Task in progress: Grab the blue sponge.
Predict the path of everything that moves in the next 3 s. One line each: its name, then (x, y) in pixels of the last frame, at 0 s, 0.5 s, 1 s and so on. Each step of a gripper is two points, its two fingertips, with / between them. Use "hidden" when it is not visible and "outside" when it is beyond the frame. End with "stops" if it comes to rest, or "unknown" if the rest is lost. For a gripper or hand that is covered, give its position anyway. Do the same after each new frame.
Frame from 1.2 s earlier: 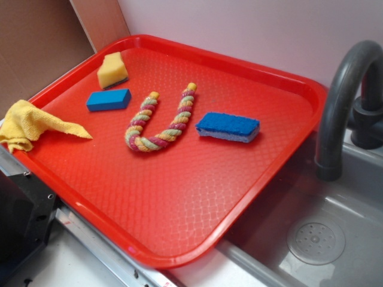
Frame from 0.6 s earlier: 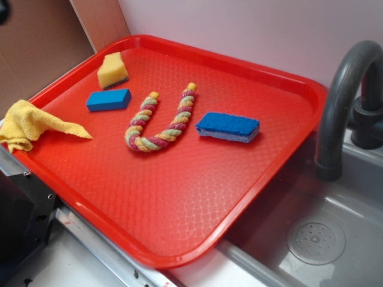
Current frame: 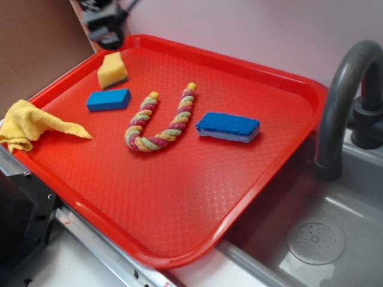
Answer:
blue sponge: (228, 127) (228, 127) (228, 127) (228, 127) (206, 102) (179, 71) (152, 41)
robot's right gripper: outside/(127, 29) (201, 28)/(186, 63) (229, 72)/(209, 104) (242, 105)/(223, 137) (244, 122)/(229, 150) (238, 124)/(229, 148) (155, 31)/(164, 53)

